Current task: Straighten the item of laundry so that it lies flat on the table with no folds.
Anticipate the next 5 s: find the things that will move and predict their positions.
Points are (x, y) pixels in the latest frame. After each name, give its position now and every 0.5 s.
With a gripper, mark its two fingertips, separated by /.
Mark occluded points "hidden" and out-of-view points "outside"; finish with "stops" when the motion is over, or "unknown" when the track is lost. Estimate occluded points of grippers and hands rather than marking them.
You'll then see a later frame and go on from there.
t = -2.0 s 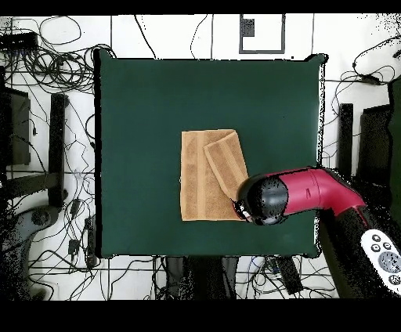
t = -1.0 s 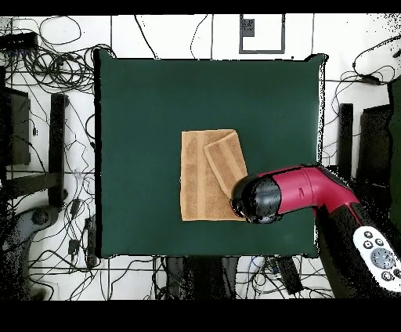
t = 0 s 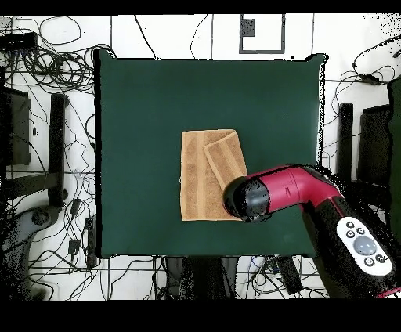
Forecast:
gripper: (235, 203)/(245, 196) (234, 204)/(244, 197) (234, 205)/(244, 197) (236, 209)/(245, 201) (238, 212)/(248, 204) (240, 216)/(249, 208) (240, 219)/(249, 212) (241, 222)/(251, 215) (248, 222)/(248, 222) stops

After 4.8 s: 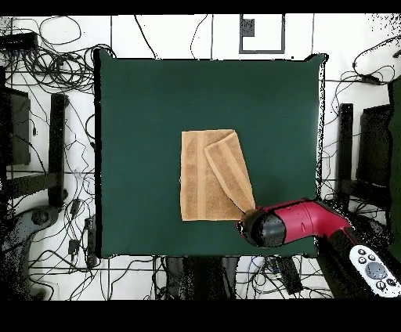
gripper: (250, 219)/(250, 219) (243, 221)/(243, 221) (244, 221)/(244, 221) (254, 217)/(254, 217) (262, 213)/(262, 213) (261, 216)/(261, 216) (259, 217)/(259, 217) (257, 218)/(257, 218) (257, 218)/(257, 218) (260, 216)/(260, 216) (270, 210)/(270, 210)

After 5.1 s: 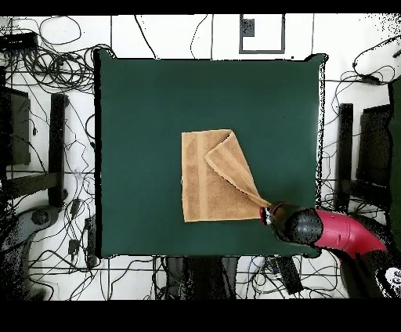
gripper: (271, 210)/(271, 210) (274, 209)/(274, 209) (274, 208)/(274, 208) (274, 207)/(274, 207) (271, 205)/(271, 205) (271, 205)/(271, 205) (271, 208)/(271, 208) (272, 210)/(272, 210) (277, 209)/(277, 209) (281, 206)/(281, 206) (277, 207)/(277, 207)

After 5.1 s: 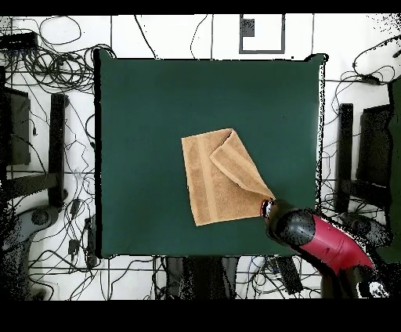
gripper: (277, 206)/(277, 206) (275, 207)/(275, 207) (276, 207)/(276, 207) (282, 210)/(282, 210) (283, 211)/(283, 211) (276, 210)/(284, 213) (272, 211)/(283, 215) (274, 211)/(286, 214) (279, 202)/(291, 205) (270, 193)/(283, 196) (269, 185)/(282, 187)

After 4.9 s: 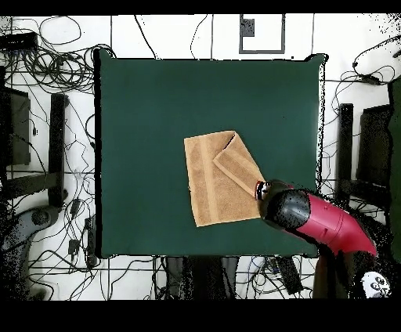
gripper: (269, 187)/(282, 189) (263, 173)/(276, 175) (248, 165)/(261, 165) (245, 161)/(258, 161) (243, 156)/(256, 156) (230, 158)/(243, 157) (223, 160)/(235, 159) (224, 159)/(236, 159) (226, 156)/(239, 156) (226, 155)/(238, 156) (224, 161)/(236, 162)

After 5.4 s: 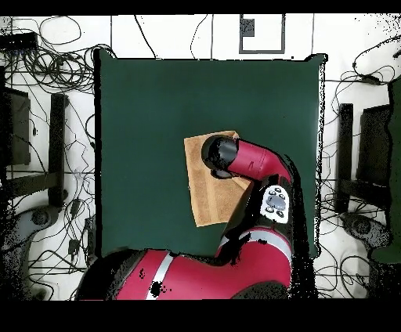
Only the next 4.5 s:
gripper: (223, 162)/(235, 163) (222, 161)/(234, 162) (221, 158)/(233, 159) (221, 157)/(232, 158) (219, 155)/(231, 156) (217, 152)/(229, 152) (217, 150)/(228, 151) (224, 151)/(236, 152) (226, 152)/(238, 153) (229, 151)/(241, 152)

